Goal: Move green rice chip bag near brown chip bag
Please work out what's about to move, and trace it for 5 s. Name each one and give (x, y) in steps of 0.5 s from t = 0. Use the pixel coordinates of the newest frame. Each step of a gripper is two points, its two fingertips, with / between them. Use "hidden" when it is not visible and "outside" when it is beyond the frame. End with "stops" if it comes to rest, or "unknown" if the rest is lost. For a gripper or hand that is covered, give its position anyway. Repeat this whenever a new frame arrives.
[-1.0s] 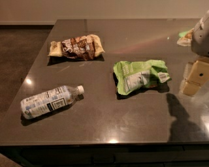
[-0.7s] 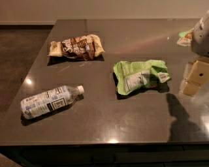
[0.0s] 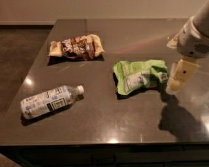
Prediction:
green rice chip bag: (141, 77) (141, 77) (141, 77) (140, 76) (140, 75) (137, 72) (130, 62) (123, 53) (118, 48) (118, 46) (119, 49)
robot gripper: (170, 92)/(168, 46) (161, 91)/(160, 49) (154, 91)/(154, 52) (151, 87)/(151, 60) (148, 84)/(148, 68) (143, 79)/(144, 71) (136, 69)/(136, 62) (128, 60)/(129, 54) (122, 54)/(123, 49) (122, 52)/(122, 47) (120, 54)/(123, 45)

